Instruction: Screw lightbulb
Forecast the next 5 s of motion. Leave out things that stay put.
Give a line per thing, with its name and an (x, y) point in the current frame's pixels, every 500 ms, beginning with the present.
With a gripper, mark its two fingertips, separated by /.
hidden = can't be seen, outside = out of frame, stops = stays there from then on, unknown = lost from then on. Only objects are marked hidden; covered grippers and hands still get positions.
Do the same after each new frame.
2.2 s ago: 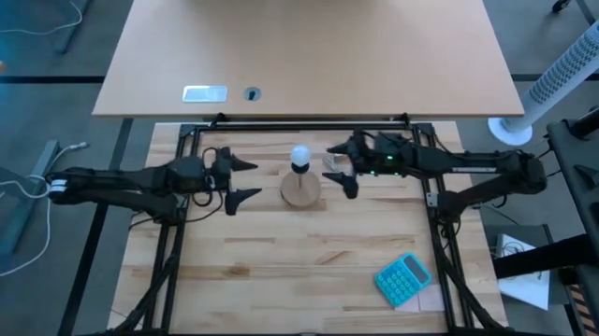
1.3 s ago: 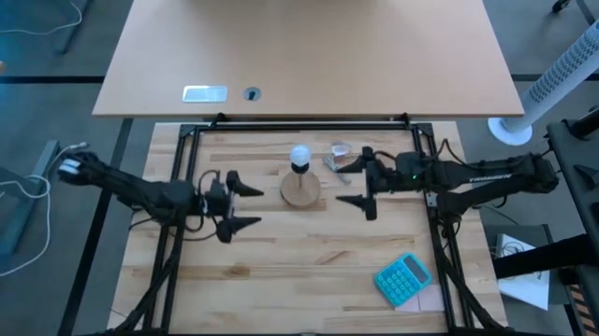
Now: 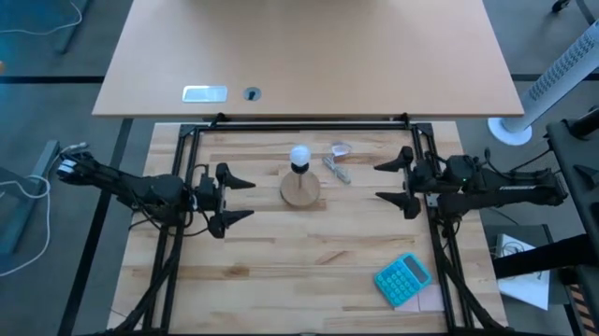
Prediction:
robot's left gripper: (256, 186)/(254, 211) (262, 190)/(261, 215) (263, 193)/(263, 217) (272, 184)/(274, 206) (284, 171)/(288, 190) (302, 166)/(302, 183) (308, 165)/(307, 180) stops
robot's right gripper: (373, 193)/(371, 169) (377, 194)/(376, 172) (380, 197)/(377, 175) (360, 192)/(360, 171) (322, 169)/(329, 146) (312, 170)/(318, 147) (315, 172)/(321, 149) (315, 171)/(321, 148) (315, 171)/(321, 149) (306, 164)/(314, 142) (292, 157)/(305, 138)

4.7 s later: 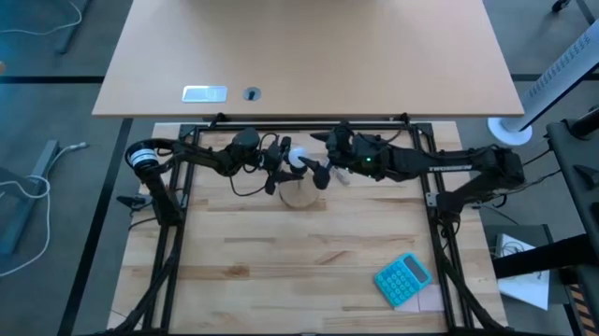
lamp with round wooden base: (299, 186) (299, 186) (299, 187) (297, 190) (299, 210) (304, 220) (307, 197) (300, 172) (295, 167) (293, 169) (291, 171)
white lightbulb: (299, 157) (299, 157) (299, 156) (299, 159) (299, 183) (307, 195) (314, 171) (316, 152) (318, 154) (320, 158) (322, 162)
bundled cord with tag: (337, 163) (337, 165) (337, 165) (337, 171) (341, 194) (347, 202) (339, 177) (328, 147) (323, 141) (321, 142) (318, 143)
robot's left gripper: (307, 168)/(304, 178) (307, 169)/(305, 177) (307, 168)/(305, 176) (306, 171)/(304, 178) (307, 194)/(302, 201) (315, 215)/(309, 223) (319, 189)/(317, 198) (306, 149)/(311, 157) (307, 150)/(309, 159) (310, 157)/(313, 166) (311, 158)/(314, 166)
robot's right gripper: (300, 156)/(311, 135) (289, 160)/(302, 140) (292, 158)/(302, 142) (293, 162)/(300, 148) (295, 190)/(293, 171) (309, 214)/(297, 196) (309, 193)/(303, 166) (311, 147)/(326, 126) (323, 149)/(339, 133) (318, 165)/(334, 155) (317, 166)/(332, 161)

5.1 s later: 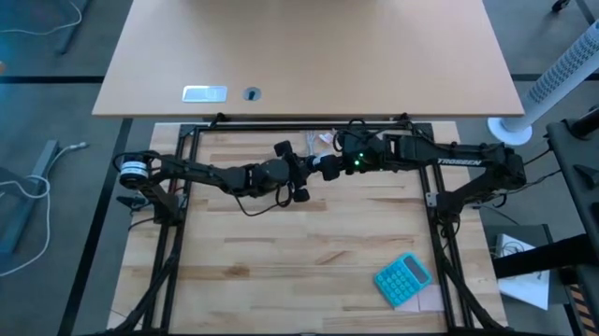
lamp with round wooden base: (291, 172) (293, 175) (295, 177) (299, 184) (300, 188) (293, 179) (288, 172) (287, 172) (286, 174) (290, 189) (293, 191)
white lightbulb: (322, 162) (324, 166) (327, 170) (330, 178) (330, 180) (328, 165) (325, 155) (325, 154) (326, 155) (327, 170) (327, 172)
bundled cord with tag: (317, 143) (319, 146) (320, 150) (326, 163) (334, 175) (330, 159) (323, 147) (323, 149) (321, 148) (326, 174) (330, 176)
robot's left gripper: (311, 158)/(314, 166) (313, 160)/(316, 169) (314, 165)/(317, 173) (324, 185)/(324, 195) (325, 192)/(323, 201) (320, 164)/(322, 173) (316, 154)/(318, 163) (316, 154)/(318, 163) (316, 158)/(318, 167) (318, 183)/(315, 192) (317, 185)/(314, 193)
robot's right gripper: (316, 165)/(330, 160) (314, 166)/(325, 162) (315, 171)/(325, 163) (323, 185)/(323, 169) (330, 192)/(326, 172) (324, 161)/(336, 147) (319, 155)/(335, 153) (315, 154)/(332, 153) (318, 157)/(329, 154) (325, 177)/(327, 164) (328, 184)/(327, 165)

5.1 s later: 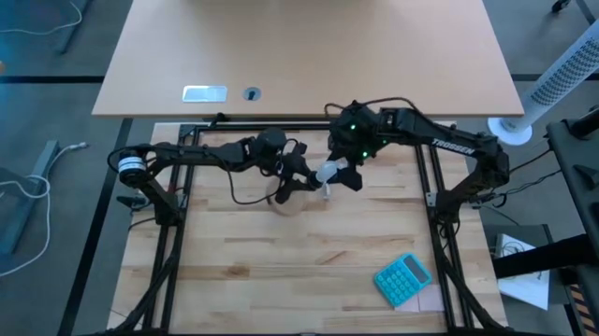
lamp with round wooden base: (293, 190) (299, 186) (292, 175) (285, 168) (280, 162) (280, 163) (281, 169) (289, 189) (296, 205) (304, 189) (291, 173)
white lightbulb: (327, 172) (326, 166) (318, 156) (318, 149) (318, 144) (319, 144) (321, 149) (325, 164) (328, 175) (330, 165) (328, 151)
bundled cord with tag: (331, 175) (338, 172) (326, 164) (319, 152) (314, 142) (313, 142) (314, 148) (320, 172) (330, 192) (343, 179) (328, 152)
robot's left gripper: (318, 183)/(315, 191) (320, 174)/(318, 184) (309, 164)/(310, 173) (306, 151)/(309, 160) (306, 141)/(309, 150) (306, 142)/(309, 151) (311, 153)/(313, 162) (317, 178)/(316, 187) (320, 193)/(316, 200) (323, 175)/(322, 184) (319, 156)/(322, 165)
robot's right gripper: (328, 181)/(327, 161) (354, 156)/(359, 135) (342, 161)/(352, 146) (329, 151)/(344, 141) (318, 143)/(334, 139) (311, 144)/(326, 140) (316, 149)/(326, 143) (324, 170)/(325, 155) (325, 177)/(322, 161) (326, 157)/(330, 139) (327, 149)/(344, 142)

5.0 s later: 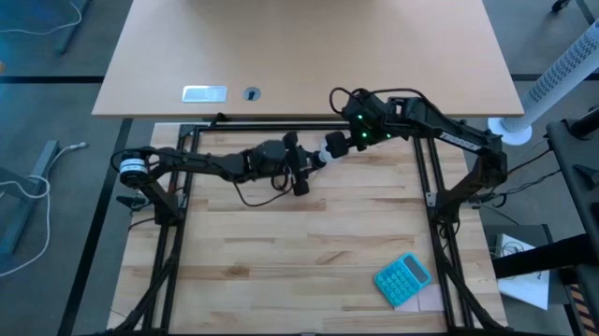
lamp with round wooden base: (291, 173) (287, 169) (287, 169) (290, 173) (298, 182) (299, 194) (292, 204) (285, 211) (285, 212) (294, 204) (299, 202)
white lightbulb: (328, 151) (326, 149) (326, 150) (328, 154) (330, 162) (332, 172) (333, 185) (331, 195) (331, 196) (334, 190) (335, 188)
bundled cord with tag: (328, 152) (323, 151) (323, 153) (326, 157) (334, 168) (337, 187) (329, 214) (317, 234) (315, 236) (330, 221) (338, 213)
robot's left gripper: (319, 156)/(322, 165) (317, 149)/(320, 158) (317, 149)/(320, 158) (320, 158)/(321, 168) (321, 174)/(319, 183) (326, 186)/(321, 192) (320, 200)/(314, 204) (310, 214)/(303, 214) (312, 210)/(304, 211) (326, 195)/(320, 202) (328, 191)/(319, 202)
robot's right gripper: (327, 149)/(344, 142) (318, 151)/(336, 149) (319, 151)/(334, 148) (322, 156)/(333, 150) (325, 172)/(330, 159) (334, 179)/(331, 163) (335, 193)/(329, 176) (335, 204)/(327, 187) (336, 205)/(329, 187) (339, 201)/(334, 183) (339, 200)/(333, 182)

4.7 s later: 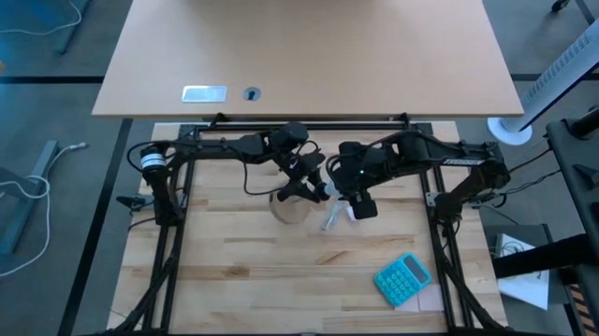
lamp with round wooden base: (299, 200) (299, 203) (299, 207) (299, 210) (302, 209) (304, 207) (308, 201) (313, 192) (316, 188) (316, 189) (314, 194)
white lightbulb: (335, 187) (335, 189) (335, 192) (335, 194) (336, 193) (337, 190) (341, 183) (345, 172) (346, 168) stops
bundled cord with tag: (338, 213) (339, 213) (339, 214) (340, 215) (342, 214) (345, 211) (350, 206) (356, 195) (359, 185) stops
robot's left gripper: (326, 193)/(320, 201) (326, 192)/(314, 203) (321, 197)/(307, 206) (327, 198)/(311, 206) (330, 203)/(319, 210) (329, 201)/(323, 206) (333, 196)/(327, 202) (340, 182)/(336, 189) (343, 174)/(340, 182) (343, 174)/(341, 182) (340, 183)/(336, 190)
robot's right gripper: (338, 199)/(334, 181) (339, 202)/(333, 185) (340, 204)/(333, 186) (339, 204)/(333, 187) (339, 203)/(333, 186) (341, 202)/(335, 183) (340, 203)/(337, 178) (337, 179)/(352, 165) (342, 172)/(361, 165) (341, 171)/(358, 164) (343, 176)/(352, 164)

